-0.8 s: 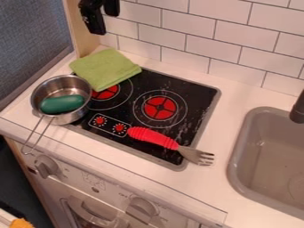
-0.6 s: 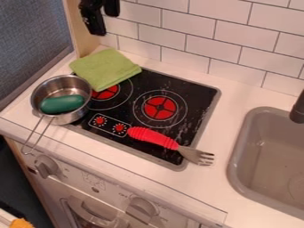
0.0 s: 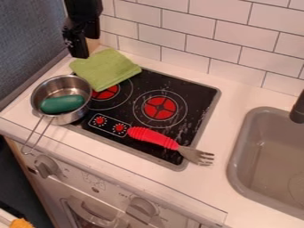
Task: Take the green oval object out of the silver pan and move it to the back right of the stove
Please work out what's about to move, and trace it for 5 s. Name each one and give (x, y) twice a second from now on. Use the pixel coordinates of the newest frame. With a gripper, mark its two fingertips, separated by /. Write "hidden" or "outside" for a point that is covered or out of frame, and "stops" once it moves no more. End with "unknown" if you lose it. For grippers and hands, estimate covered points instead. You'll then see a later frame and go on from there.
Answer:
green oval toy cucumber: (62, 104) (62, 104) (62, 104) (62, 104) (61, 104) (60, 105) (60, 101) (61, 88) (80, 64) (118, 51) (155, 57)
black robot gripper: (82, 57)/(94, 38) (66, 69)/(78, 48) (53, 91)/(63, 67) (50, 102)/(58, 78) (52, 109)/(60, 86) (56, 116)/(62, 96) (61, 109)/(63, 95) (62, 98)/(64, 84) (82, 75)/(85, 62) (118, 62)/(123, 50) (153, 69)/(159, 57)

